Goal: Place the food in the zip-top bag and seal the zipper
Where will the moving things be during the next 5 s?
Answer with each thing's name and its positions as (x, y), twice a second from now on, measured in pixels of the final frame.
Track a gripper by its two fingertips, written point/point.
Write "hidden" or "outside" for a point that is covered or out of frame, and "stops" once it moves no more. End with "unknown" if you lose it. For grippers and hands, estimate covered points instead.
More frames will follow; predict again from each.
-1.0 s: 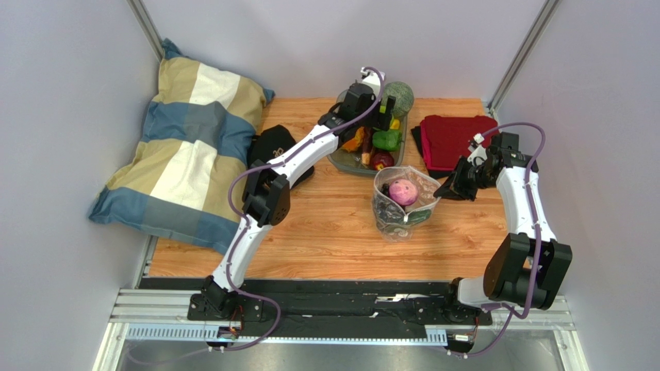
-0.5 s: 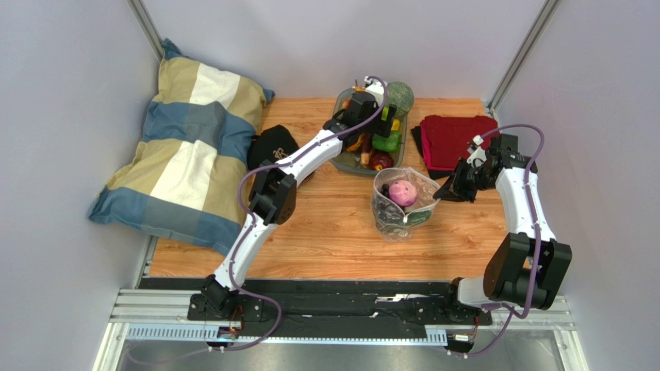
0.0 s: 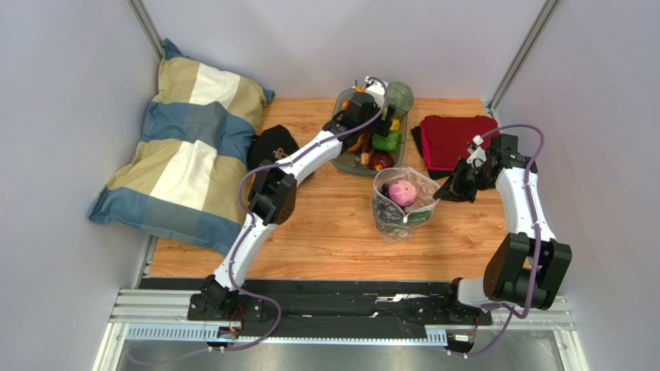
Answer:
clear zip-top bag: (403, 202) (402, 202) (400, 203) (399, 199) (400, 197) (399, 196) (400, 198) (391, 208) (370, 228) (361, 231) (361, 225)
green apple: (386, 111) (382, 98) (412, 162) (408, 186) (401, 189) (401, 190) (400, 191) (390, 204) (370, 225) (365, 222) (363, 217)
pink onion: (403, 192) (401, 192) (400, 192) hidden (392, 180) (390, 180) (390, 181) (388, 182) hidden (340, 233) (337, 226)
dark green cucumber: (417, 216) (416, 216) (415, 214) (411, 208) (410, 207) (410, 207) (410, 207) (401, 219) (380, 241) (374, 239) (379, 233)
dark grape bunch: (390, 214) (389, 214) (388, 214) (389, 213) (391, 213) (392, 214) (394, 216) (386, 227) (365, 249) (360, 250) (360, 246)
robot's left gripper: (371, 116)/(392, 123) (369, 99)/(390, 109) (400, 153)/(417, 172) (388, 182)/(408, 200) (363, 149)/(378, 171) (370, 172)/(361, 189) (380, 182)/(370, 195) (377, 201)/(377, 201) (361, 233)/(361, 233) (358, 225)/(358, 225) (359, 217)/(359, 217)
robot's right gripper: (435, 196)/(435, 196) (434, 195)/(434, 195) (432, 189)/(432, 189) (428, 184)/(428, 184) (426, 185)/(426, 185) (426, 185)/(426, 185) (425, 185)/(425, 185) (411, 184)/(411, 184) (358, 189)/(358, 189) (397, 164)/(411, 160) (403, 231)/(415, 206)

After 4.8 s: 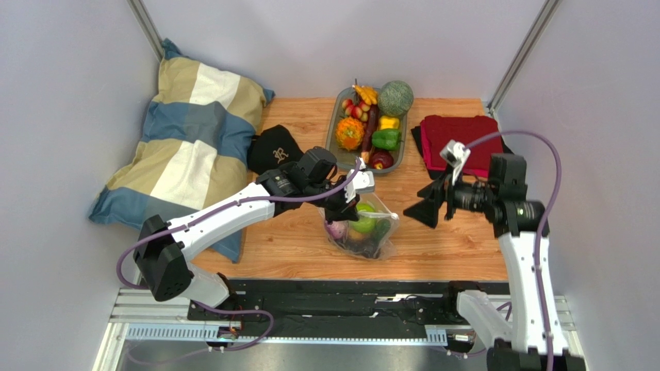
clear zip-top bag: (360, 226) (362, 225) (362, 224) (362, 223) (359, 223) (358, 223) (358, 224) (362, 225) (364, 222) (364, 216) (365, 196)
green apple: (363, 217) (364, 216) (364, 216) (364, 215) (363, 217) (363, 217) (364, 217) (366, 217) (368, 216) (367, 212) (369, 188)
pink onion: (337, 227) (337, 225) (338, 225) (338, 225) (337, 225) (337, 225) (337, 225) (340, 223) (341, 222) (340, 215) (343, 192)
dark green cucumber: (378, 234) (381, 233) (380, 233) (379, 232) (378, 232) (378, 231) (379, 231) (382, 228) (385, 222) (387, 216) (384, 197)
dark grape bunch: (360, 246) (361, 245) (361, 245) (361, 244) (361, 244) (361, 244) (361, 244) (362, 242) (364, 239) (365, 233) (362, 216)
small orange fruit: (355, 234) (356, 234) (357, 234) (357, 233) (356, 233) (356, 232) (357, 232) (359, 231) (360, 230) (359, 224) (357, 206)
robot's left gripper: (358, 219)/(358, 219) (360, 217)/(360, 217) (363, 217)/(363, 217) (363, 215)/(364, 219) (392, 185)/(390, 207) (400, 204)/(398, 216) (393, 211)/(392, 212) (355, 205)/(355, 206) (318, 200)/(318, 201) (307, 196)/(307, 197) (319, 160)/(320, 161)
robot's right gripper: (404, 211)/(416, 194) (399, 233)/(407, 212) (391, 225)/(393, 216) (394, 217)/(394, 217) (393, 218)/(393, 218) (393, 217)/(393, 217) (395, 215)/(395, 215) (399, 212)/(399, 212) (406, 204)/(406, 204) (408, 199)/(408, 199) (407, 181)/(407, 181)

